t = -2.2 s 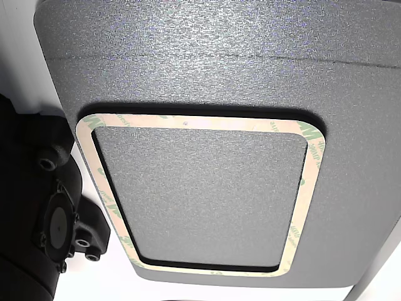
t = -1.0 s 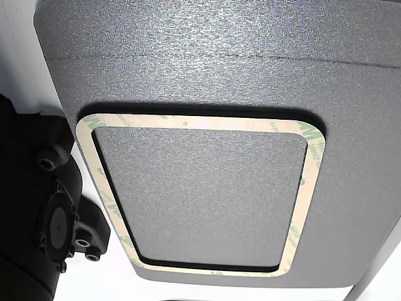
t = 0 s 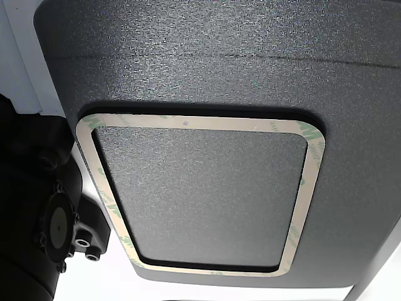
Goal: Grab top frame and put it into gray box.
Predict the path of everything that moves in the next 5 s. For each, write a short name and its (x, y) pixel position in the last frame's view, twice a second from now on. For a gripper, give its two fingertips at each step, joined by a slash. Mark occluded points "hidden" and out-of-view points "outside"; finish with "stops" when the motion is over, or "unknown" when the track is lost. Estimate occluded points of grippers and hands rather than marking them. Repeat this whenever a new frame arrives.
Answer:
rectangular frame with adhesive backing: (203, 192) (203, 192) (203, 192) (203, 192) (203, 192) (203, 192) (203, 192) (203, 192) (203, 192) (201, 191) (220, 225)
black robot gripper: outside outside outside outside (300, 199)/(365, 214) (292, 184)/(353, 197) (284, 172)/(342, 183) (280, 170)/(335, 180) (280, 168)/(328, 177) (289, 166)/(319, 174) outside

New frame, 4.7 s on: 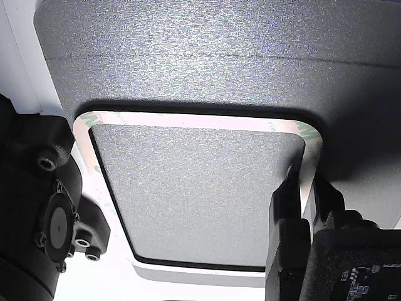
rectangular frame with adhesive backing: (200, 191) (233, 248) (269, 296) (307, 300) hidden hidden hidden hidden hidden hidden hidden

